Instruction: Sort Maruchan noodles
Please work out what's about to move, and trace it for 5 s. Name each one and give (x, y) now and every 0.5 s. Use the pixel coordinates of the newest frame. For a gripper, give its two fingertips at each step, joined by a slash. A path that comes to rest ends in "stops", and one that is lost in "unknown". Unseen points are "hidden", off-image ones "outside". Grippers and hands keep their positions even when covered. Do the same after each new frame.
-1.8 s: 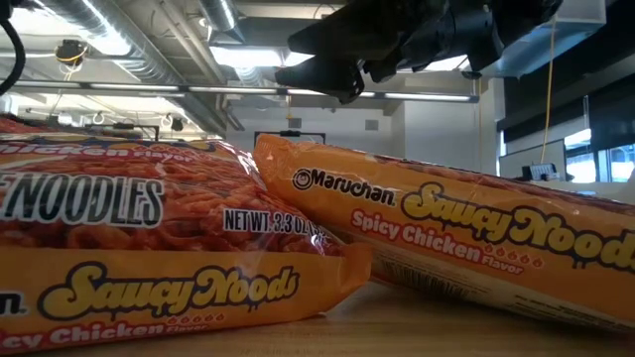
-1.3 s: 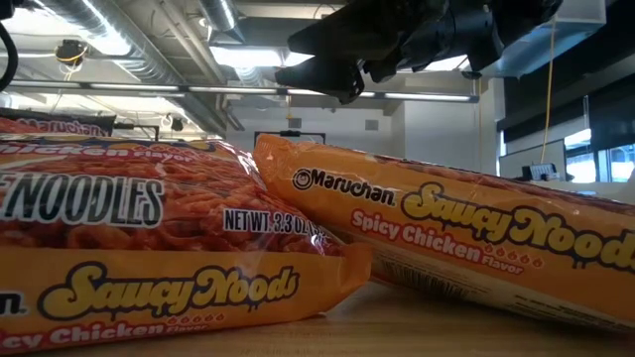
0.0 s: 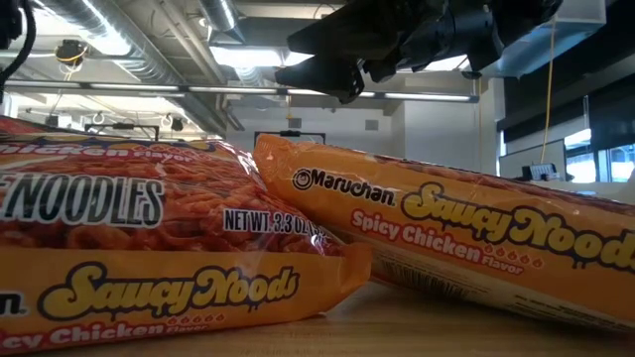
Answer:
black Fire Noodle packet: hidden hidden hidden hidden hidden hidden hidden (72, 142) (75, 157) hidden hidden
robot's left gripper: outside outside (102, 60)/(100, 23) (67, 115)/(74, 99) (52, 151)/(58, 144) (52, 175)/(51, 170) (57, 161)/(55, 157) (81, 136)/(75, 136) (74, 156)/(67, 158) (82, 166)/(75, 170) (92, 158)/(82, 163)

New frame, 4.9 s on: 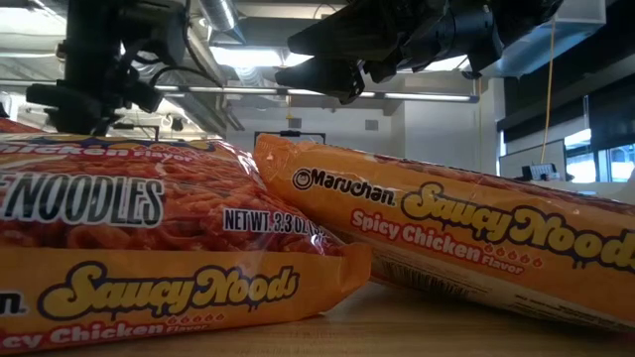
robot's left gripper: (89, 160)/(78, 165) (97, 154)/(87, 161) (100, 147)/(91, 152) (144, 120)/(139, 120) (193, 95)/(187, 76) (81, 71)/outside outside outside outside outside outside

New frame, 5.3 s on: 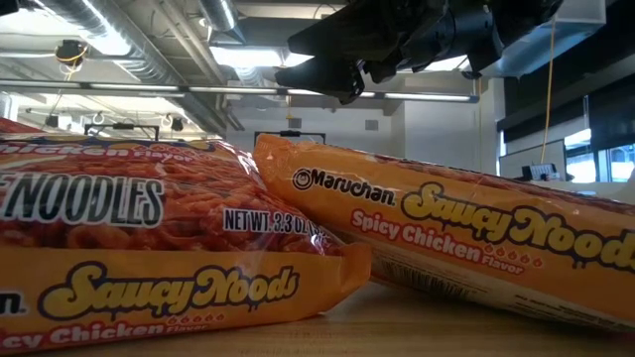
black Fire Noodle packet: hidden hidden hidden hidden (56, 51) (75, 90) (72, 119) (80, 129) (90, 133) (90, 139) (81, 147)
robot's left gripper: outside outside outside outside (78, 24)/(78, 24) (85, 77)/(85, 77) (88, 100)/(88, 100) (94, 115)/(94, 115) (108, 116)/(108, 116) (105, 116)/(105, 116) (90, 116)/(90, 116)

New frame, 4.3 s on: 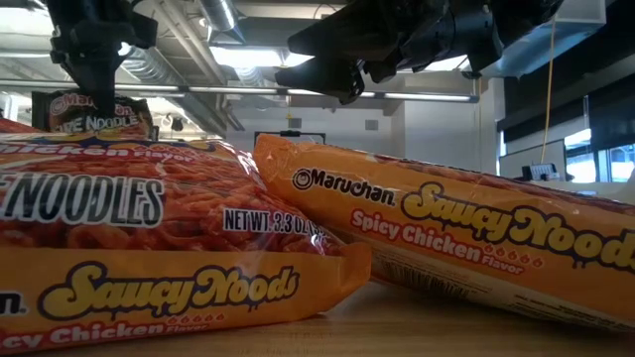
black Fire Noodle packet: (94, 136) (85, 143) (75, 151) (65, 159) (81, 141) (96, 120) (133, 89) (165, 72) (175, 67) (177, 64) (172, 59)
robot's left gripper: (111, 115)/(111, 115) (88, 116)/(88, 116) (92, 116)/(92, 116) (76, 138)/(76, 138) (83, 139)/(83, 139) (104, 99)/(104, 99) (139, 62)/(139, 62) (162, 47)/(162, 47) (184, 29)/(184, 29) (191, 21)/(189, 10) (179, 48)/(167, 20)
robot's right gripper: (289, 46)/(279, 78) (289, 46)/(279, 78) (289, 46)/(279, 78) (289, 46)/(279, 78) (272, 68)/(268, 96) (246, 58)/(255, 83) (219, 58)/(241, 89) (162, 62)/(192, 93) (169, 77)/(181, 89) (171, 82)/(176, 86) (167, 75)/(172, 79)

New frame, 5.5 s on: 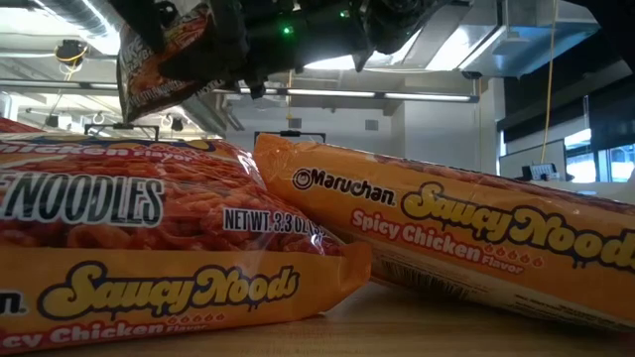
black Fire Noodle packet: (171, 59) (166, 58) (115, 51) (94, 99) (75, 145) (72, 167) hidden hidden hidden hidden hidden
robot's left gripper: (174, 74)/(162, 57) (169, 70)/(163, 63) (119, 61)/(114, 57) (82, 104)/(79, 104) (72, 149)/(69, 152) (70, 170)/(66, 173) (83, 177)/(77, 184) (111, 126)/(106, 128) (175, 102)/(177, 100) (177, 130)/(185, 129) (171, 157)/(182, 157)
robot's right gripper: (162, 65)/(167, 69) (157, 59)/(166, 68) (212, 59)/(224, 82) (234, 121)/(245, 139) (231, 119)/(243, 137) (231, 119)/(243, 138) (231, 119)/(243, 138) (231, 119)/(244, 139) (266, 94)/(271, 117) (287, 96)/(285, 113) (340, 101)/(331, 113)

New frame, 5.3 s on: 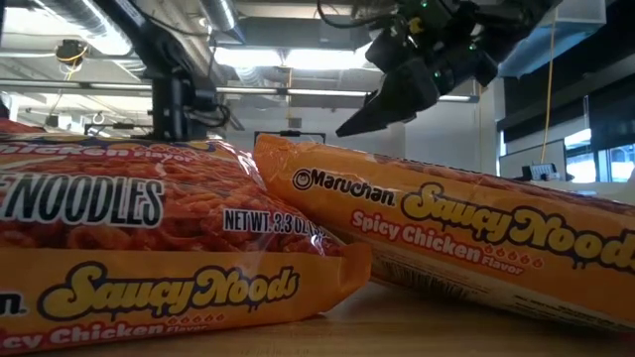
black Fire Noodle packet: hidden hidden hidden hidden hidden (216, 132) (232, 100) (248, 73) (261, 53) (264, 46) (263, 45)
robot's left gripper: (164, 182)/(177, 184) (156, 206)/(168, 210) (163, 222)/(172, 222) (190, 205)/(190, 205) (223, 146)/(223, 146) (235, 91)/(235, 91) (246, 58)/(246, 58) (267, 15)/(267, 15) outside outside (266, 9)/outside
robot's right gripper: (345, 127)/(338, 134) (348, 140)/(337, 148) (348, 150)/(337, 157) (347, 152)/(337, 158) (345, 154)/(338, 160) (339, 146)/(338, 159) (313, 105)/(319, 123) (270, 71)/(284, 96) (255, 47)/(275, 71) (261, 54)/(267, 60) (258, 50)/(261, 54)

